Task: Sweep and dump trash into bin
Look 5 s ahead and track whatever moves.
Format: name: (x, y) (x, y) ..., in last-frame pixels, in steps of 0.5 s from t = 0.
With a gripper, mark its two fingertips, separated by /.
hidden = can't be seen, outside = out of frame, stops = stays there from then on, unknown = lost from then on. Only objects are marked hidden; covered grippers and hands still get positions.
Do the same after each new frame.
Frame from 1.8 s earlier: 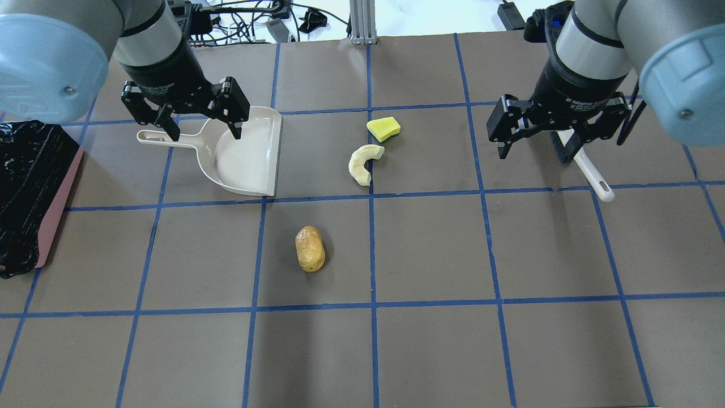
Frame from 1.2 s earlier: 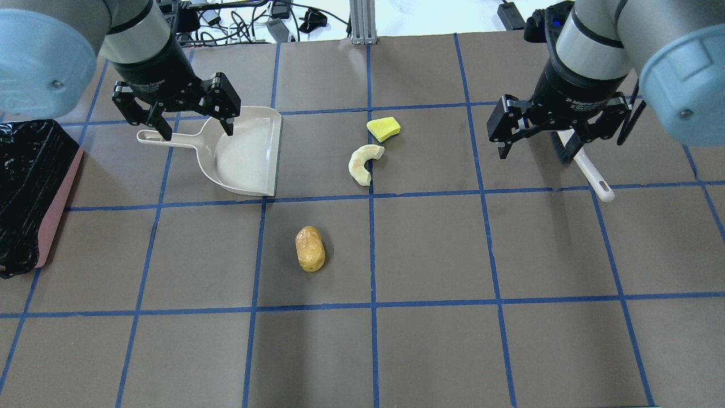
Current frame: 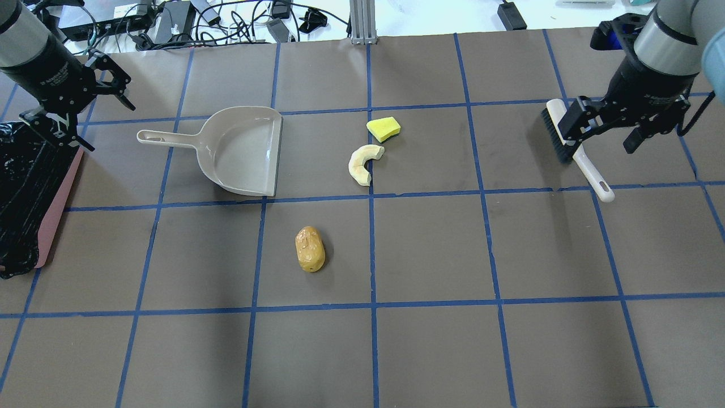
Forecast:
beige dustpan: (232, 148) (232, 148) (232, 148) (232, 148) (232, 148) (232, 148) (232, 149) (231, 150) (231, 148) (238, 135) (252, 126)
robot's left gripper: (94, 148)/(132, 110) (115, 139)/(127, 100) (133, 132)/(138, 97) (138, 129)/(146, 100) (146, 138)/(155, 109) (146, 145)/(155, 116) (154, 163)/(163, 134) (158, 163)/(165, 138) (161, 153)/(164, 142) (166, 138)/(168, 127) (181, 128)/(183, 116)
robot's right gripper: (568, 152)/(623, 149) (569, 148)/(616, 144) (567, 154)/(609, 147) (569, 163)/(610, 156) (570, 178)/(607, 171) (570, 183)/(605, 176) (572, 192)/(603, 187) (576, 193)/(605, 188) (578, 192)/(604, 187) (580, 192)/(600, 188) (584, 189)/(596, 187)

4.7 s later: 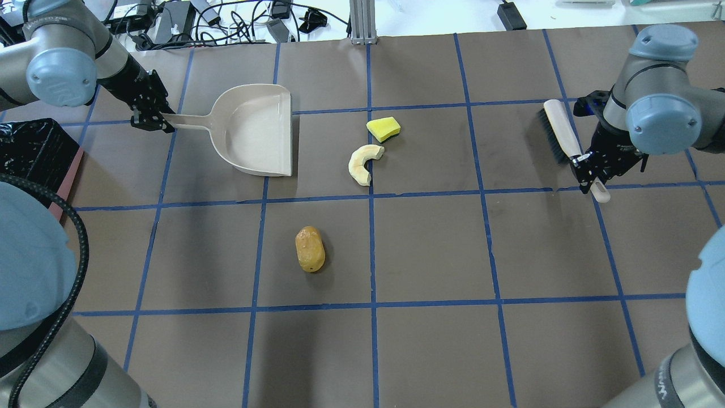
beige dustpan: (244, 128) (258, 124) (273, 120) (287, 120) (296, 136) (305, 151) (310, 148) (313, 138) (318, 139) (327, 140) (336, 141)
white hand brush with black bristles: (570, 146) (572, 140) (537, 127) (498, 120) (464, 137) (429, 154) (406, 163) (386, 168) (366, 166) stops
yellow sponge piece: (383, 128) (383, 128) (383, 128) (383, 128) (383, 128) (383, 128) (376, 129) (366, 131) (350, 134) hidden hidden
pale curved bread piece: (364, 163) (364, 163) (364, 163) (364, 163) (364, 163) (364, 163) (364, 163) (364, 162) (355, 160) (350, 158) (346, 157)
robot's left gripper: (172, 132)/(174, 121) (184, 124)/(186, 113) (200, 112)/(201, 101) (215, 114)/(215, 104) (227, 130)/(228, 120) (234, 148)/(236, 138) (239, 130)/(240, 119) (243, 136)/(244, 124) (246, 142)/(247, 131) (260, 146)/(261, 135) (271, 151)/(272, 140)
robot's right gripper: (582, 191)/(598, 188) (585, 186)/(596, 184) (567, 166)/(580, 164) (496, 168)/(509, 167) (453, 187)/(466, 186) (427, 202)/(439, 202) (399, 211)/(411, 211) (384, 214)/(396, 215) (355, 214)/(367, 216) (337, 220)/(349, 222) (345, 218)/(358, 219)

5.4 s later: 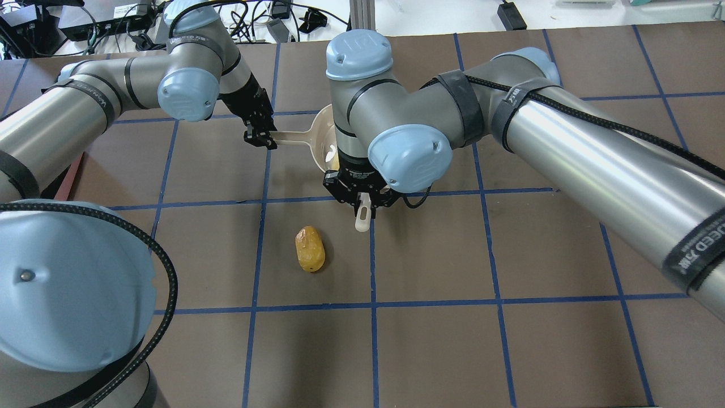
beige dustpan: (343, 142) (344, 136) (345, 130) (346, 129) (344, 128) (342, 126) (335, 119) (327, 111) (320, 108) (323, 103) (323, 97)
white hand brush with black bristles: (364, 162) (368, 161) (372, 160) (379, 159) (381, 165) (388, 159) (394, 154) (398, 152) (399, 151) (399, 153) (398, 157)
yellow sponge piece: hidden hidden hidden hidden hidden (356, 122) (352, 115) (349, 109) (349, 109) (347, 106) (336, 103)
pale curved bread piece: (342, 156) (343, 153) (343, 149) (342, 148) (340, 147) (337, 146) (330, 139) (322, 132) (316, 130) (318, 126) (319, 122)
robot's left gripper: (274, 149)/(276, 138) (274, 143)/(275, 132) (279, 140)/(281, 129) (278, 140)/(280, 128) (276, 136)/(278, 125) (273, 134)/(275, 122) (271, 132)/(272, 120) (254, 124)/(255, 112) (247, 124)/(248, 112) (250, 124)/(251, 112) (263, 116)/(263, 104)
robot's right gripper: (359, 215)/(373, 216) (355, 217)/(368, 219) (364, 215)/(377, 216) (382, 210)/(395, 210) (384, 215)/(397, 214) (393, 210)/(406, 208) (403, 204)/(416, 202) (407, 203)/(420, 200) (408, 203)/(421, 200) (408, 205)/(421, 202) (405, 210)/(418, 208)

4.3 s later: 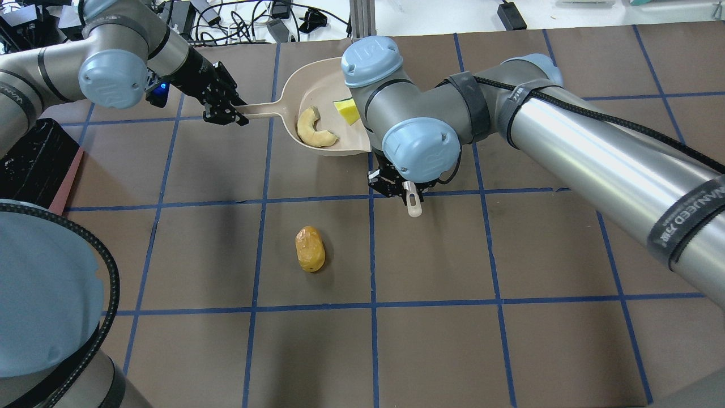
beige dustpan: (318, 107) (329, 97) (309, 98) (285, 100) (257, 140) (233, 193) (227, 227) (226, 222) (236, 221) (247, 234) (255, 238)
white hand brush with black bristles: (400, 151) (399, 157) (397, 156) (396, 154) (379, 175) (361, 208) (358, 243) (361, 256) (358, 266) (352, 273) (341, 275)
yellow sponge piece: (349, 109) (345, 103) (321, 104) (294, 107) (265, 144) (241, 195) (235, 230) (236, 224) (247, 224) (258, 235) (266, 240)
pale curved bread piece: (314, 129) (325, 122) (304, 124) (280, 127) (249, 165) (222, 216) (215, 249) (218, 243) (229, 243) (239, 255) (247, 260)
robot's left gripper: (248, 124)/(248, 112) (258, 120)/(258, 108) (261, 113)/(262, 101) (221, 122)/(221, 110) (171, 144)/(174, 131) (153, 196)/(159, 183) (144, 229)/(150, 215) (146, 231)/(149, 217) (155, 225)/(158, 211) (168, 244)/(171, 229) (176, 245)/(179, 231)
robot's right gripper: (408, 203)/(421, 200) (408, 208)/(420, 205) (403, 211)/(415, 209) (400, 208)/(413, 206) (387, 226)/(401, 226) (356, 272)/(371, 271) (349, 300)/(363, 302) (352, 310)/(365, 312) (345, 316)/(358, 318) (337, 325)/(350, 327) (328, 325)/(341, 328)

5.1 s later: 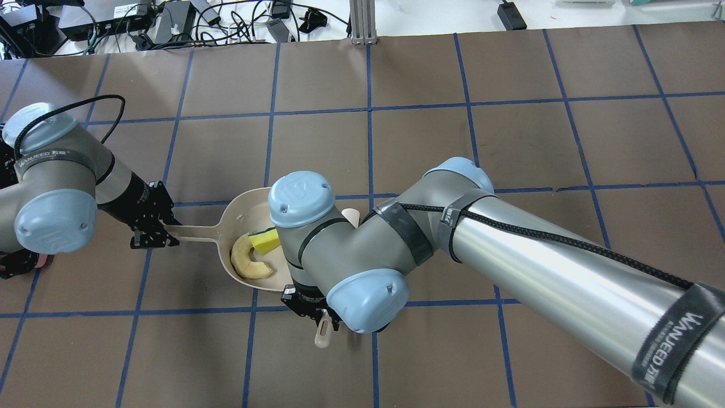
beige dustpan: (257, 237) (267, 230) (284, 212) (296, 202) (308, 189) (291, 156) (250, 119) (201, 91) (150, 76) (112, 74) (71, 88)
white hand brush with black bristles: (338, 274) (305, 271) (291, 266) (311, 239) (345, 213) (395, 177) (459, 144) (506, 126) (540, 113) (555, 118) (568, 132)
yellow sponge piece: (267, 240) hidden (274, 194) hidden (297, 175) (279, 140) (237, 104) (187, 81) (140, 67) (102, 66) (62, 78)
pale curved bread piece: (249, 260) hidden hidden hidden (298, 203) (284, 174) (246, 138) (197, 113) (149, 97) (112, 95) (72, 112)
golden brown potato-shaped piece: hidden hidden (293, 207) hidden hidden (294, 138) (260, 111) (210, 84) (164, 69) (126, 66) (88, 81)
robot's left gripper: (178, 245)/(180, 231) (187, 237)/(190, 223) (208, 218)/(211, 204) (225, 207)/(226, 193) (230, 201)/(232, 187) (215, 169)/(216, 155) (174, 137)/(174, 124) (122, 110)/(121, 98) (65, 99)/(64, 88) (24, 98)/(24, 87) outside
robot's right gripper: (323, 325)/(336, 327) (290, 322)/(303, 324) (274, 317)/(287, 320) (292, 298)/(306, 300) (339, 276)/(353, 276) (393, 247)/(408, 247) (460, 207)/(475, 207) (519, 179)/(534, 178) (546, 163)/(560, 162) (562, 168)/(575, 166) (576, 176)/(589, 175)

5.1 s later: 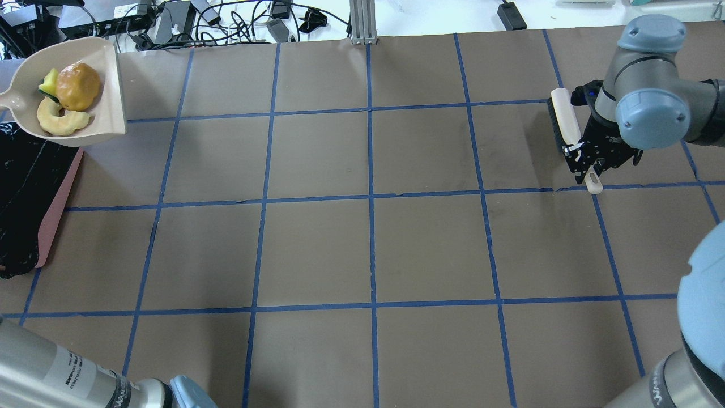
beige dustpan: (59, 94) (25, 137) (6, 154) hidden hidden hidden hidden hidden hidden hidden hidden
yellow sponge piece: (51, 83) (20, 122) hidden hidden hidden hidden hidden hidden hidden hidden hidden
pale curved bread piece: (61, 119) (22, 165) (1, 182) hidden hidden hidden hidden hidden hidden hidden hidden
golden brown potato-shaped piece: (78, 87) (41, 133) (9, 151) hidden hidden hidden hidden hidden hidden hidden hidden
robot's right gripper: (579, 181)/(591, 180) (583, 188)/(595, 187) (582, 192)/(594, 191) (581, 192)/(594, 191) (581, 188)/(597, 186) (574, 182)/(607, 179) (574, 152)/(621, 147) (564, 130)/(614, 124) (541, 125)/(594, 118) (507, 131)/(564, 122) (503, 137)/(561, 128)

